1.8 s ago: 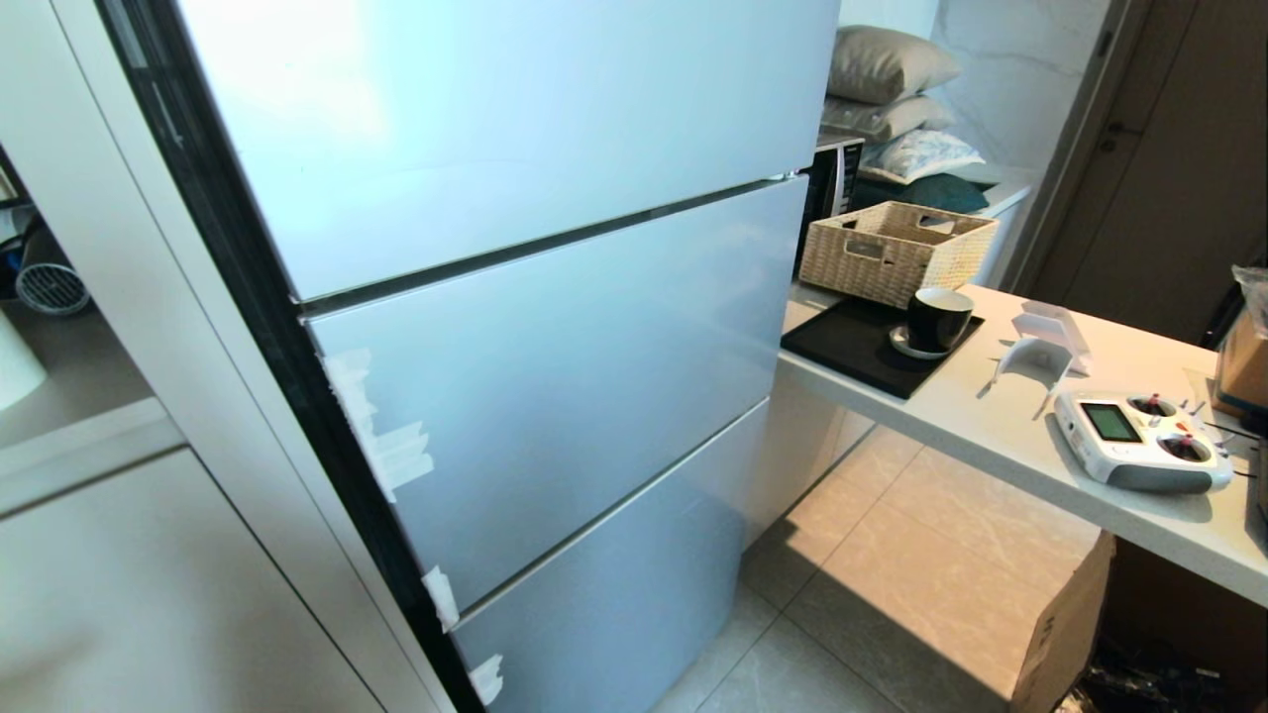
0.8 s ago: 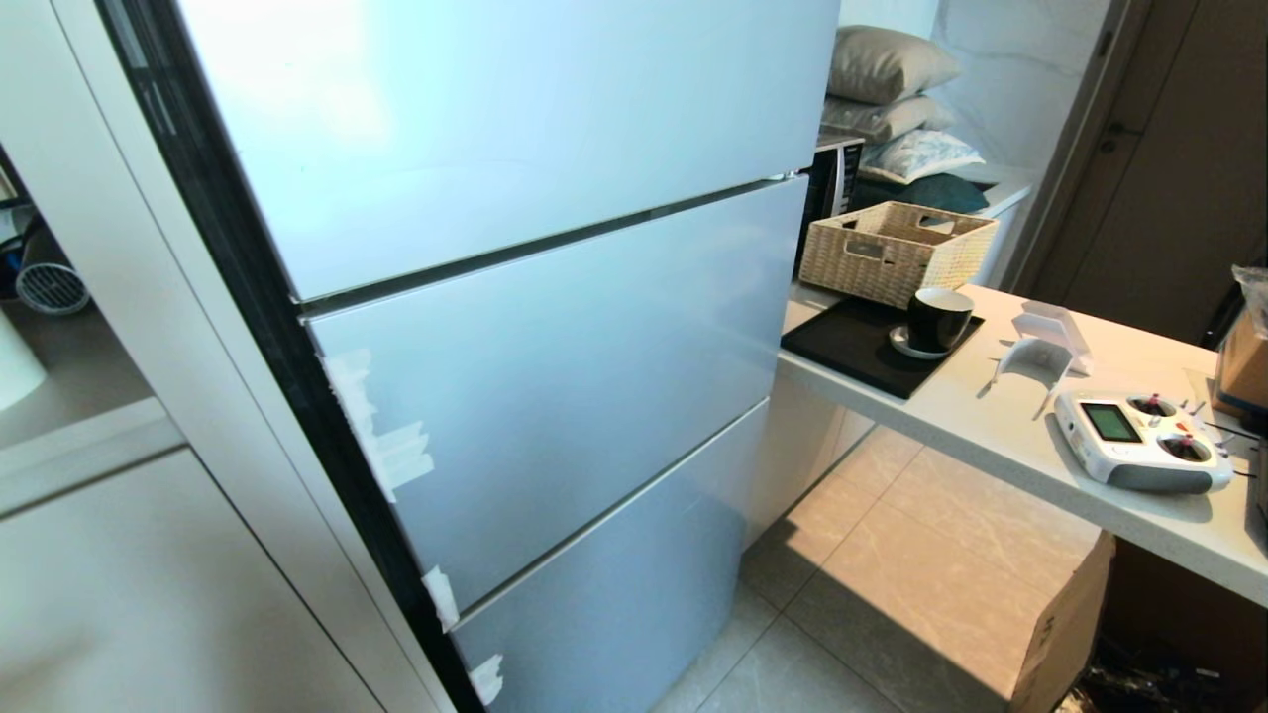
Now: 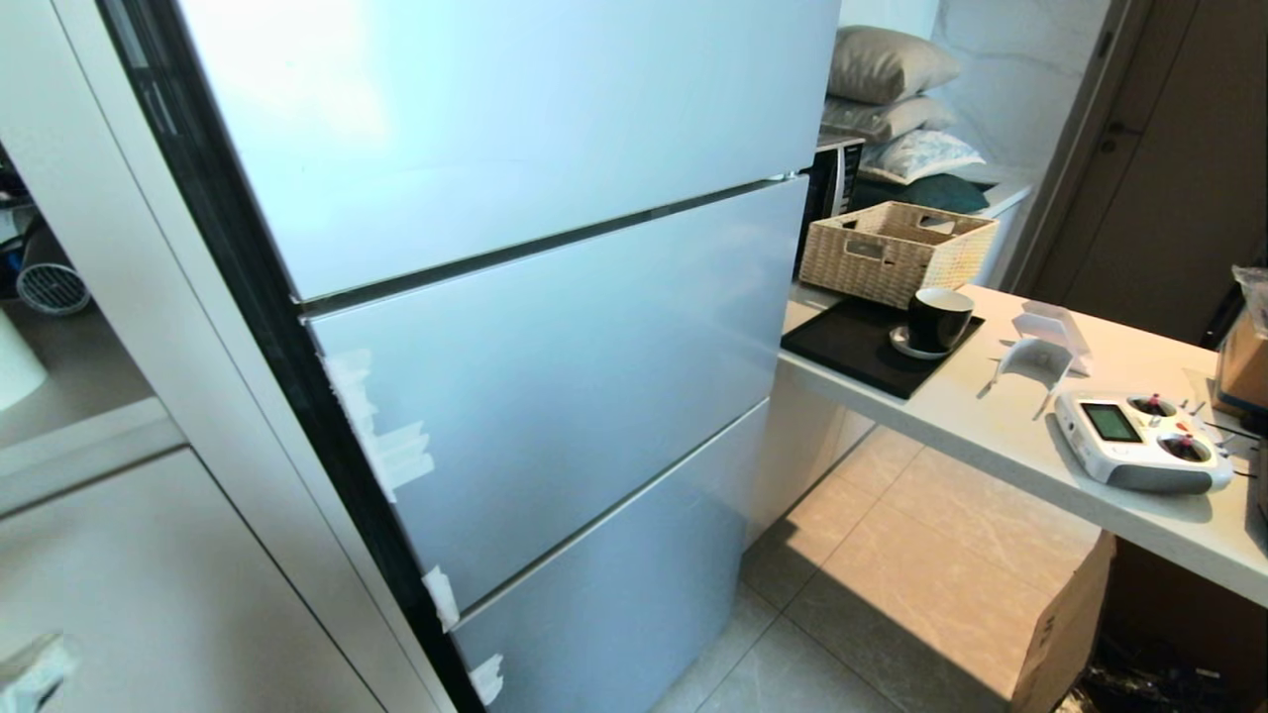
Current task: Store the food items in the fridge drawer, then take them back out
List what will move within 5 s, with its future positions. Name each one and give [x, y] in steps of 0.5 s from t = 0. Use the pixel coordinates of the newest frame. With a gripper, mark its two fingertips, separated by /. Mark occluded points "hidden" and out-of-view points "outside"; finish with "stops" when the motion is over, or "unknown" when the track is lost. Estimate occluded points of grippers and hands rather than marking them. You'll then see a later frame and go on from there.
silver fridge door with tape: [594, 376] [594, 376] [594, 376] [594, 376] [594, 376] [595, 377] [602, 392] [612, 410] [646, 448] [870, 482] [997, 428]
left gripper: [57, 638]/[69, 656] [254, 454]/[261, 468] [300, 393]/[307, 405] [314, 393]/[321, 405] [329, 408]/[336, 420] [345, 424]/[351, 436] [372, 456]/[378, 468] [403, 485]/[409, 497] [470, 628]/[479, 650] [396, 617]/[405, 638] [158, 568]/[170, 586]

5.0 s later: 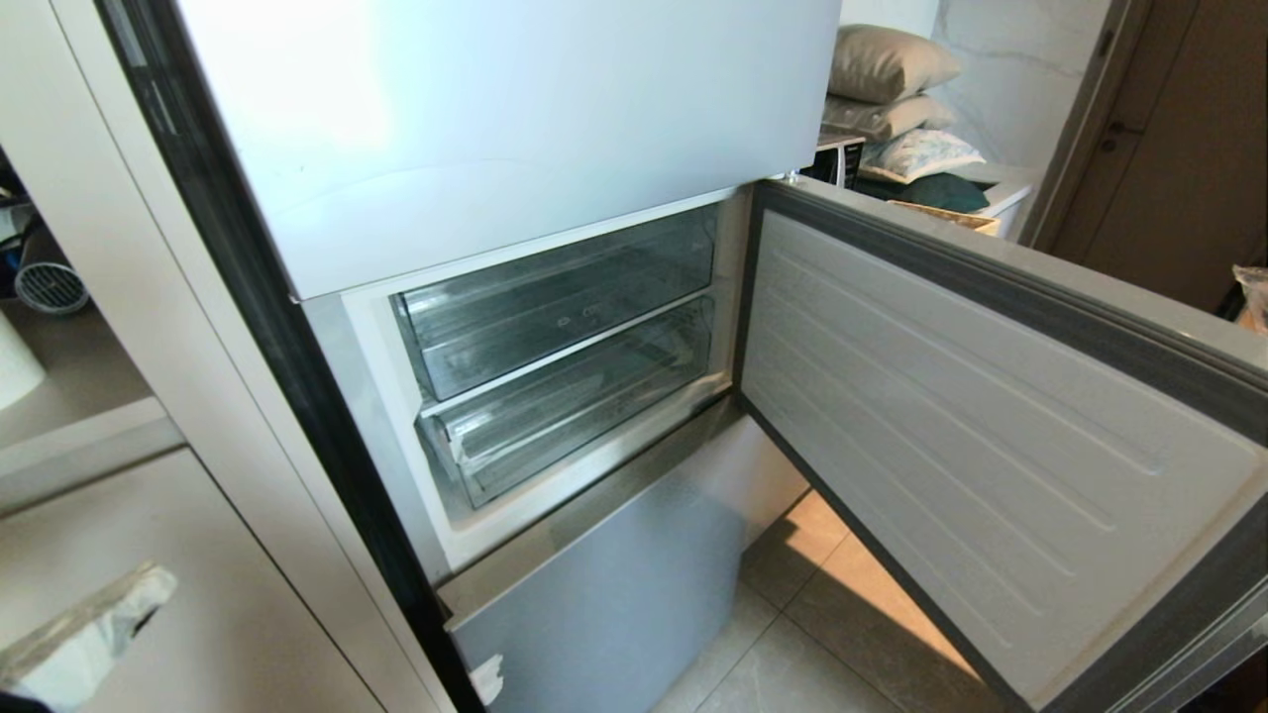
silver fridge door with tape: [997, 428] [998, 389] [996, 376] [999, 383] [1001, 387] [1050, 404] [1183, 449] [1244, 471] hidden hidden hidden
clear plastic fridge drawer: [575, 396] [575, 396] [575, 396] [575, 396] [575, 396] [627, 394] [793, 397] [965, 427] [1090, 461] stops
left gripper: [158, 568]/[170, 586] [125, 691]/[135, 707] outside outside outside outside outside outside outside outside outside

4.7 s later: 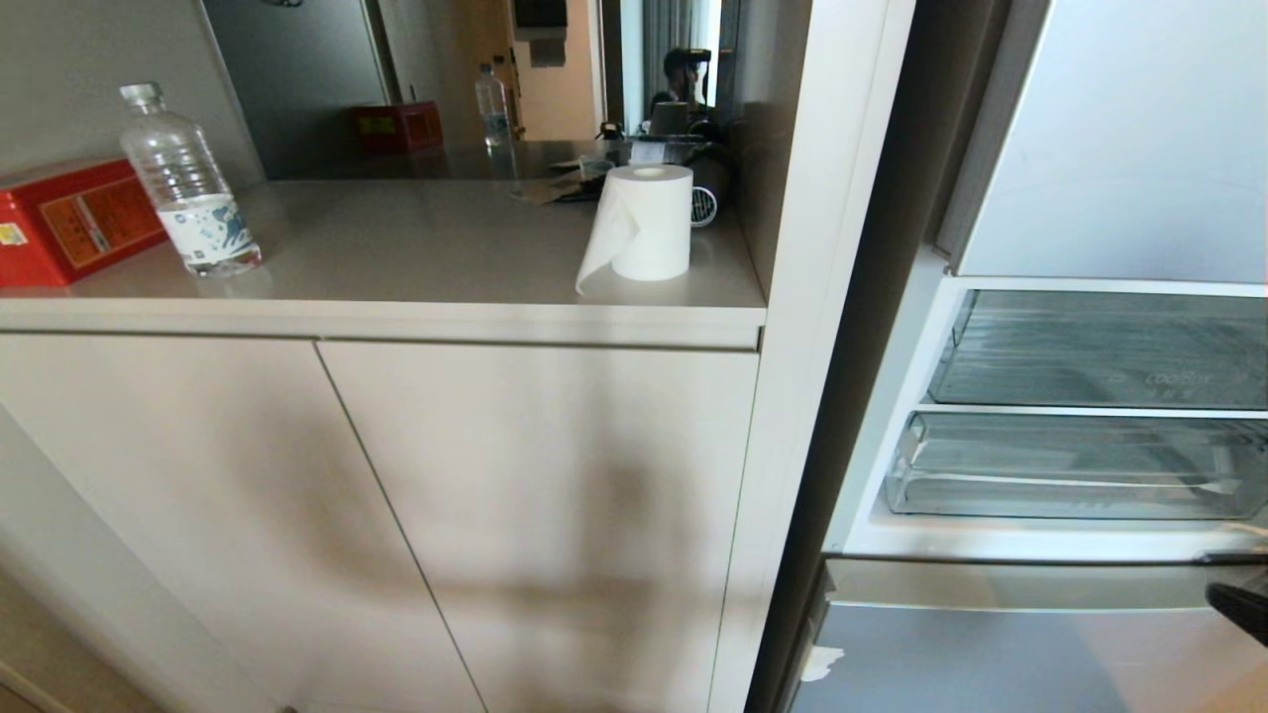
clear plastic fridge drawer: [1092, 461] [1092, 461] [1092, 461] [1092, 461] [1092, 461] [1094, 464] [1098, 468] [1112, 486] [1118, 494] stops
right gripper: [1207, 594]/[1214, 586] [1009, 519]/[1049, 513] [933, 489]/[1001, 483] [917, 472]/[982, 466] [902, 455]/[963, 449] [900, 455]/[947, 449] [908, 467]/[934, 462] [929, 522]/[948, 515] [967, 568]/[1025, 557] [1042, 551]/[1084, 542] [1069, 493]/[1076, 487]

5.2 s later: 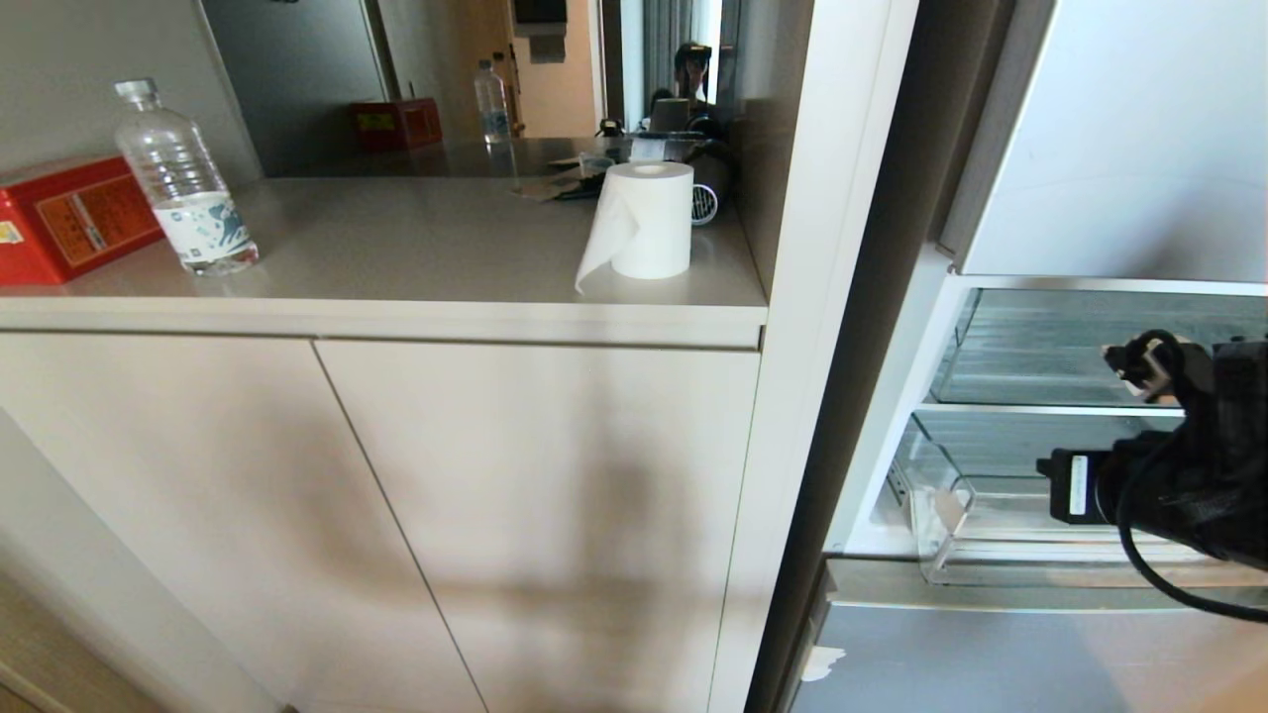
clear plastic fridge drawer: [1119, 495] [1122, 500] [1133, 527] [1145, 546] [1155, 560] [1162, 572] stops
right gripper: [1036, 467]/[1044, 461] [1014, 481]/[1022, 475] [1052, 521]/[1060, 515] [1096, 556]/[1104, 550] [1130, 585]/[1138, 579] [1171, 619]/[1179, 613] [1208, 647]/[1216, 641] [1214, 650]/[1222, 644] outside outside outside

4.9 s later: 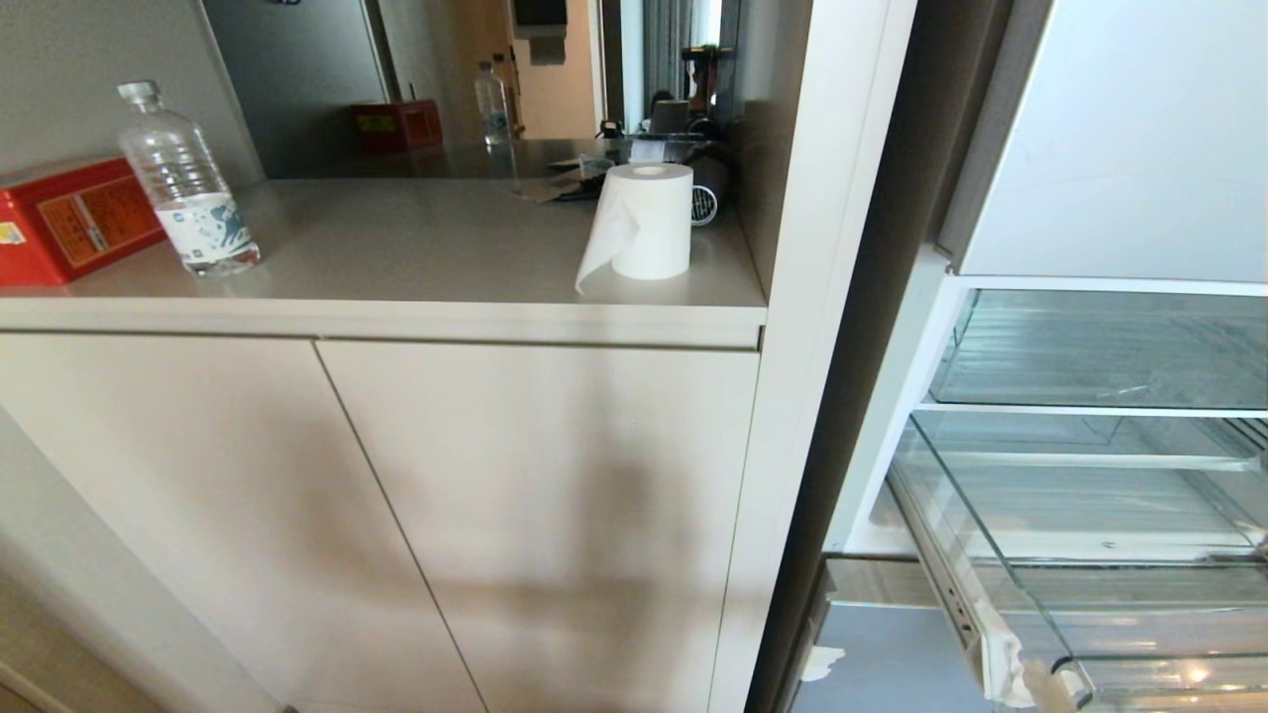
silver fridge door with tape: hidden hidden hidden hidden [1178, 413] [1089, 395] [1070, 390] stops
clear plastic fridge drawer: [1163, 574] [1163, 574] [1148, 568] [1044, 535] [852, 487] [710, 473] [695, 473] stops

